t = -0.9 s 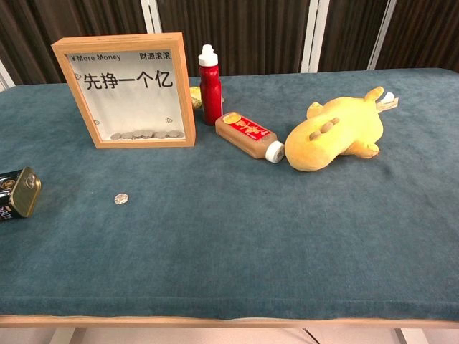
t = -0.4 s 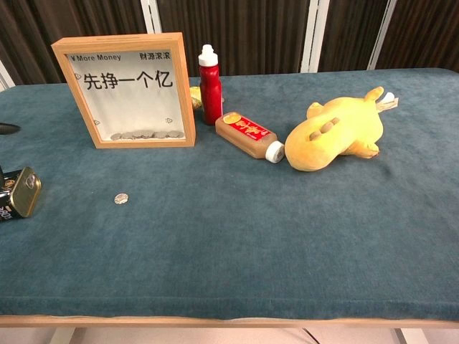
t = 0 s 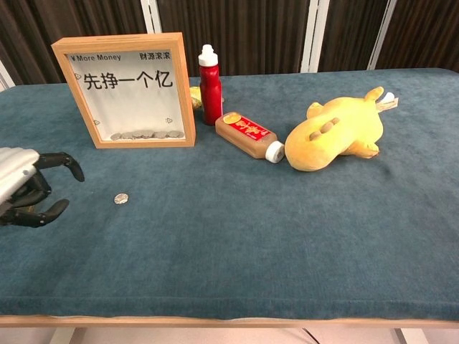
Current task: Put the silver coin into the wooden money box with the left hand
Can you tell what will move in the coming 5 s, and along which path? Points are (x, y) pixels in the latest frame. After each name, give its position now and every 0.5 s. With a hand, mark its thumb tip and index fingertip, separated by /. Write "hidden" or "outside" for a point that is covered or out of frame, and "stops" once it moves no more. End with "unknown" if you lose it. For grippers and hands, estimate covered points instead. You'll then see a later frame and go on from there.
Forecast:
silver coin: (121, 199) (121, 199) (121, 199) (121, 198) (120, 196) (119, 193) (116, 194) (121, 186) (112, 161) (90, 21) (106, 11)
left robot hand: (67, 201)/(82, 180) (122, 209)/(132, 191) (119, 206)/(127, 193) (117, 205)/(124, 196) (115, 204)/(122, 195) (113, 200)/(119, 193) (114, 198)/(115, 192) (116, 186)/(116, 183) (106, 162)/(107, 158) (80, 21)/(82, 16) (98, 9)/(101, 6)

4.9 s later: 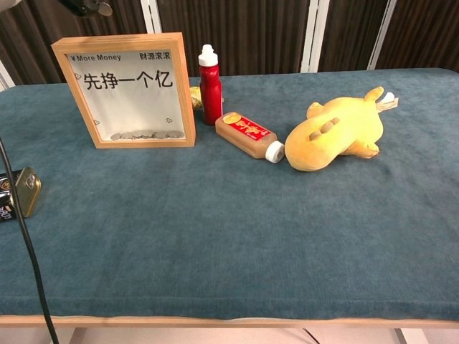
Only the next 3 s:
silver coin: (104, 9) (113, 19) (117, 28) (116, 32) hidden (161, 130) (161, 130)
left robot hand: (97, 7)/(99, 4) (104, 17)/(107, 14) (109, 26)/(112, 23) (108, 31)/(112, 27) (103, 31)/(113, 26) (98, 16)/(105, 7) outside

